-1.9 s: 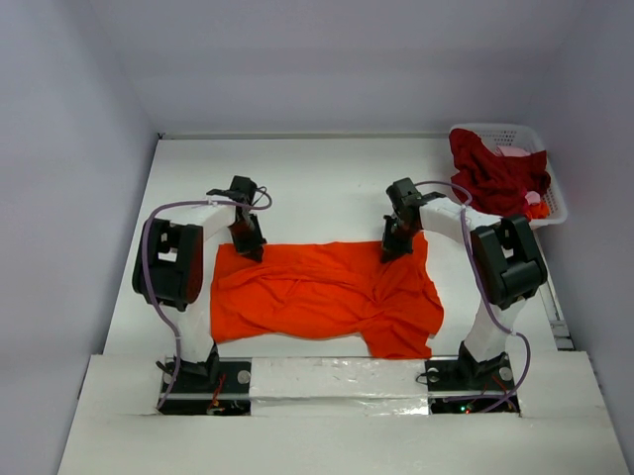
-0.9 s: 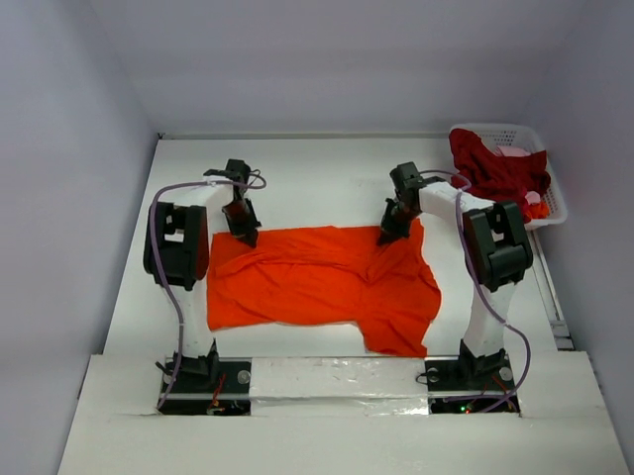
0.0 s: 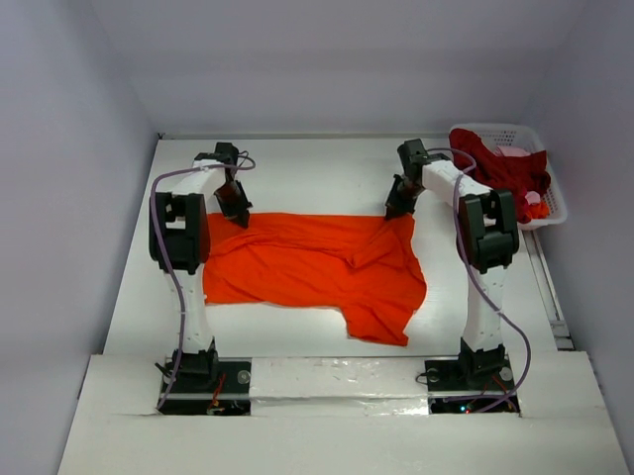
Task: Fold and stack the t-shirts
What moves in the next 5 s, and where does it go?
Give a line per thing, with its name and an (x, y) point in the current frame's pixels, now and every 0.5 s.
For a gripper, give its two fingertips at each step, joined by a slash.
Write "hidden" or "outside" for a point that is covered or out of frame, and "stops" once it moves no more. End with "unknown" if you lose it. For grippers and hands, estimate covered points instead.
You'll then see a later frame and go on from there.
orange t-shirt: (317, 266) (316, 265) (316, 264) (316, 263) (316, 263) (316, 263) (318, 258) (323, 249) (322, 245) stops
left gripper: (245, 228)/(248, 226) (245, 226)/(248, 224) (246, 225)/(249, 223) (246, 225)/(249, 223) (246, 225)/(249, 223) (246, 225)/(249, 223) (246, 222)/(249, 220) (249, 213)/(252, 211) (250, 208)/(253, 206) stops
right gripper: (385, 219)/(388, 221) (394, 201)/(397, 203) (391, 218)/(394, 220) (386, 229)/(389, 231) (388, 231)/(391, 233) (390, 236)/(393, 238) (387, 226)/(390, 228) (393, 211)/(396, 213) (396, 208)/(399, 210) (395, 198)/(398, 200) (397, 196)/(400, 198)

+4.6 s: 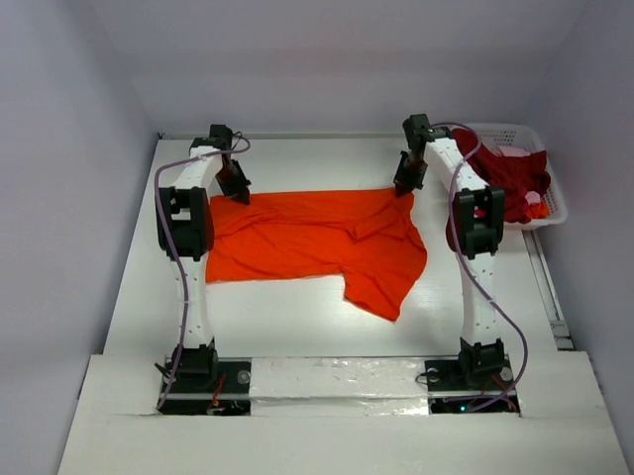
left gripper: (247, 205)/(250, 203) (247, 205)/(250, 203) (230, 184)/(238, 180) (221, 240)/(242, 229) (215, 273)/(243, 258) (226, 283)/(250, 266) (214, 275)/(243, 259) (211, 286)/(240, 272) (213, 277)/(242, 262) stops
right gripper: (395, 196)/(398, 198) (397, 196)/(400, 198) (399, 185)/(402, 187) (394, 243)/(410, 248) (389, 273)/(412, 279) (388, 270)/(410, 277) (386, 273)/(407, 280) (387, 276)/(409, 285) (392, 292)/(413, 301) (388, 299)/(408, 308) (383, 302)/(402, 310)

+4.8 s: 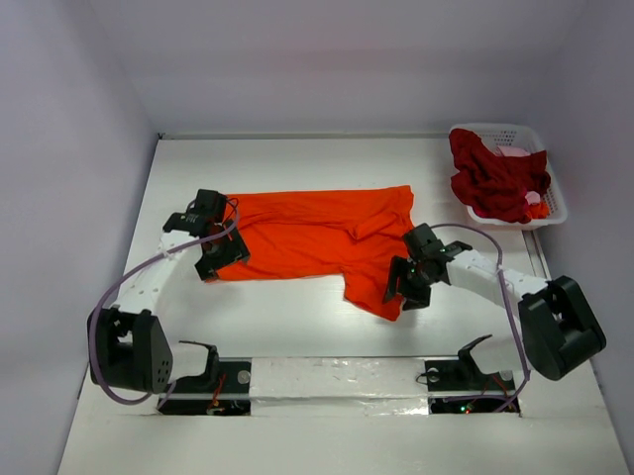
left gripper: (216, 279)/(247, 262) (208, 272)/(238, 256) (200, 265)/(228, 250) (193, 259)/(221, 244) (188, 254)/(217, 239) (187, 248)/(216, 233) (186, 243)/(215, 229) (184, 245)/(212, 231) (184, 255)/(211, 241) (193, 281)/(223, 264) (195, 288)/(222, 270)
right gripper: (383, 302)/(403, 310) (382, 303)/(401, 310) (380, 303)/(399, 311) (382, 304)/(399, 311) (389, 306)/(404, 314) (388, 312)/(404, 319) (388, 317)/(401, 322) (392, 318)/(395, 320) (390, 317)/(393, 319) (389, 316)/(392, 318) (386, 311)/(389, 313)

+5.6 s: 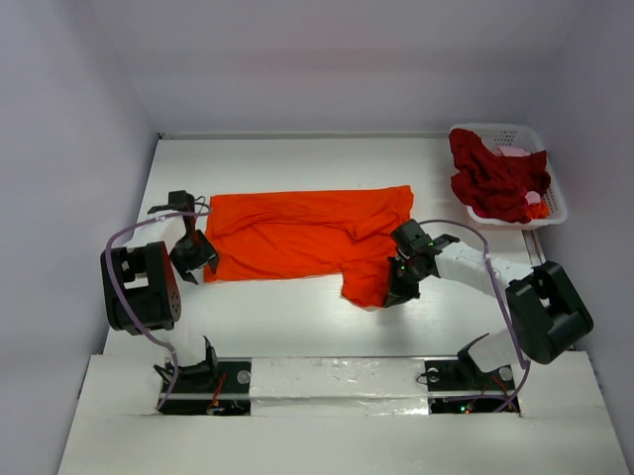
orange t-shirt: (319, 239) (319, 239) (319, 239) (319, 239) (319, 239) (318, 237) (317, 233) (315, 229) stops
left gripper: (197, 284)/(215, 273) (200, 283)/(213, 275) (202, 281)/(211, 276) (203, 280)/(209, 277) (204, 279)/(208, 277) (202, 265)/(206, 263) (201, 253)/(205, 251) (200, 247)/(204, 245) (200, 245)/(204, 243) (202, 241)/(206, 239) (204, 234)/(208, 232)
right gripper: (383, 306)/(386, 308) (383, 306)/(386, 308) (383, 306)/(386, 308) (383, 306)/(386, 308) (383, 306)/(386, 308) (385, 290)/(387, 292) (388, 273)/(391, 275) (400, 257)/(403, 259) (407, 249)/(410, 251) (407, 241)/(410, 243) (406, 233)/(409, 235)

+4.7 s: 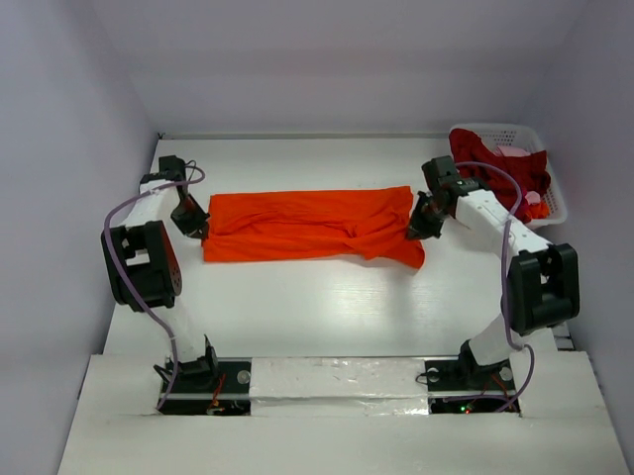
left gripper: (204, 239)/(208, 237) (204, 231)/(208, 229) (205, 229)/(209, 227) (204, 220)/(208, 218) (205, 218)/(209, 216) (206, 212)/(210, 210) (206, 213)/(211, 209) (201, 217)/(213, 208) (191, 223)/(219, 202) (178, 196)/(204, 176) (220, 197)/(223, 195)
right gripper: (406, 237)/(409, 239) (405, 230)/(408, 232) (403, 220)/(406, 221) (400, 214)/(403, 216) (398, 214)/(401, 216) (396, 228)/(399, 230) (395, 234)/(398, 235) (393, 218)/(396, 220) (381, 213)/(409, 231) (398, 193)/(416, 203) (391, 190)/(394, 192)

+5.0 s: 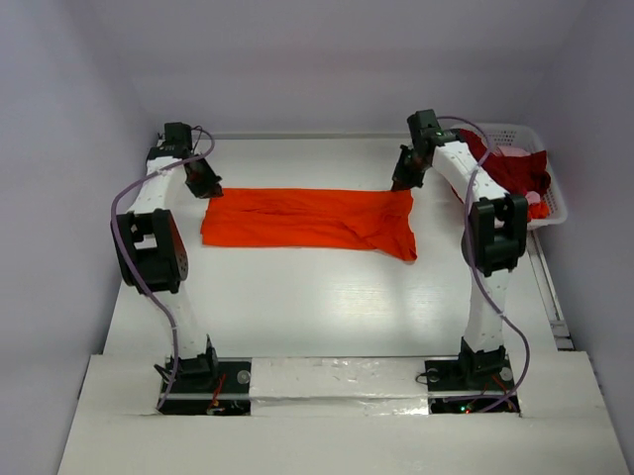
orange t-shirt: (310, 220) (310, 220) (310, 220) (310, 220) (310, 220) (310, 220) (311, 219) (311, 218) (314, 217) (321, 220) (329, 223)
left gripper: (220, 197)/(223, 195) (232, 206)/(235, 204) (233, 205)/(236, 203) (235, 209)/(238, 207) (236, 215)/(239, 213) (236, 217)/(239, 215) (236, 217)/(239, 215) (236, 217)/(239, 215) (240, 223)/(243, 221) (257, 238)/(260, 236) (275, 254)/(277, 252)
right gripper: (391, 190)/(394, 192) (389, 206)/(392, 208) (387, 211)/(390, 213) (386, 212)/(389, 214) (384, 220)/(387, 222) (380, 221)/(383, 223) (375, 219)/(378, 221) (371, 217)/(374, 219) (372, 211)/(375, 213) (372, 204)/(375, 206) (372, 196)/(375, 198)

